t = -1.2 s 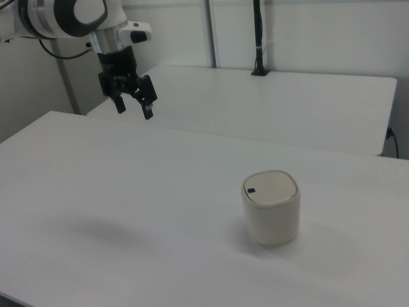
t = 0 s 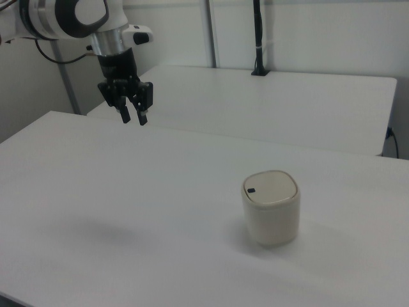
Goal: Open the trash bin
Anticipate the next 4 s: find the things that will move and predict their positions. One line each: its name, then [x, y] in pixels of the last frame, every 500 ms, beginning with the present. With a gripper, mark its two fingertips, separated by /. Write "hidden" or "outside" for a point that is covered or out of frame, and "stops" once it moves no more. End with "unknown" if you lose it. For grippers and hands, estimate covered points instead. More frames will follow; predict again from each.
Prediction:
cream trash bin lid: [273, 187] [273, 187] [273, 187] [273, 187] [273, 186] [273, 185] [277, 181] [282, 174] [287, 168]
gripper: [145, 123]/[128, 121] [139, 126]/[138, 126] [173, 138]/[172, 138] [231, 163]/[230, 162] [257, 182]/[256, 181] [259, 188]/[258, 188] [229, 158]/[227, 157] [164, 127]/[162, 126] [142, 119]/[130, 117]

